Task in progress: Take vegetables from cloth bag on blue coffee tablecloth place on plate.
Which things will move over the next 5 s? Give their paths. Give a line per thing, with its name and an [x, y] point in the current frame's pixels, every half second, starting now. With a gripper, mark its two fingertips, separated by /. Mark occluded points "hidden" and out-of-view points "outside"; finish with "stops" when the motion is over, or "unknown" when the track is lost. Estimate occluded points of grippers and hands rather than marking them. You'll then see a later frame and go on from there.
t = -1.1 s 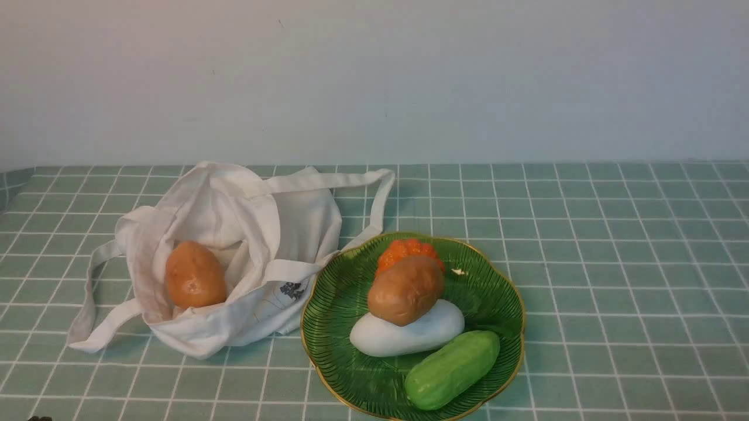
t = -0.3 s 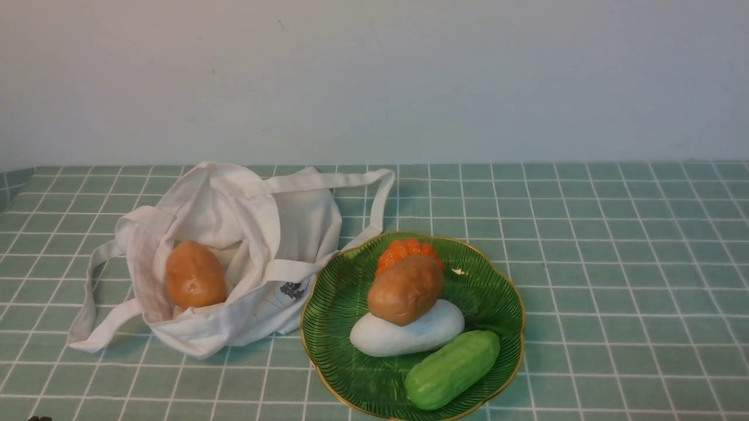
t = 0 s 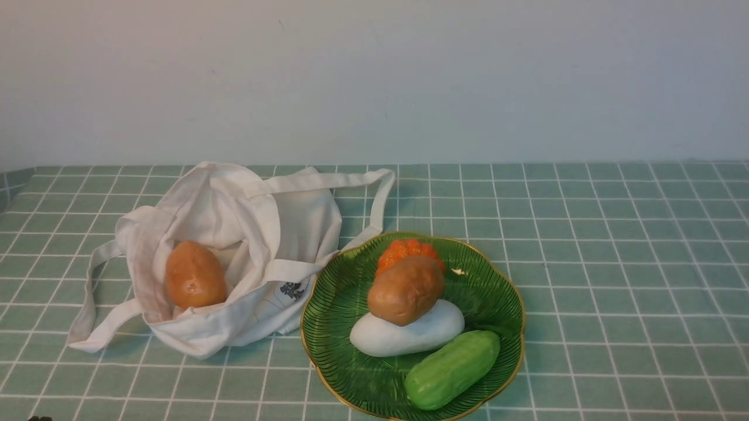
smooth brown potato: [195, 277] [195, 277] [195, 277] [195, 277] [195, 277] [195, 277] [198, 277] [199, 274] [246, 289] [297, 305] [333, 319]
robot's left gripper: outside outside [62, 391]/[62, 391] [60, 371]/[60, 371] [144, 334]/[144, 334] [172, 292]/[189, 290] [174, 277]/[215, 272] [178, 274]/[214, 271] [143, 228]/[184, 231] [202, 215]/[248, 227] [314, 306]/[352, 327]

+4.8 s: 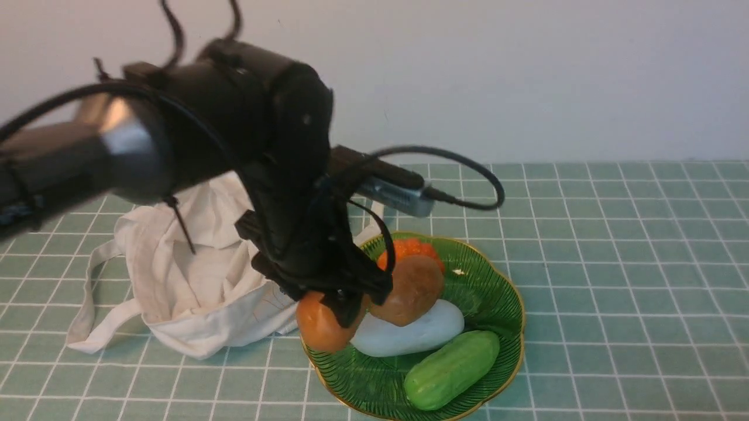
smooth brown potato: [331, 316] [338, 320] [345, 308] stops
robot's left gripper: [305, 294]/[344, 314] [318, 295]/[366, 320] [304, 166]/[350, 197] [245, 70]/[245, 70] [161, 297]/[161, 297] [150, 288]/[150, 288] [159, 350]/[159, 350] [30, 410]/[30, 410] outside stops

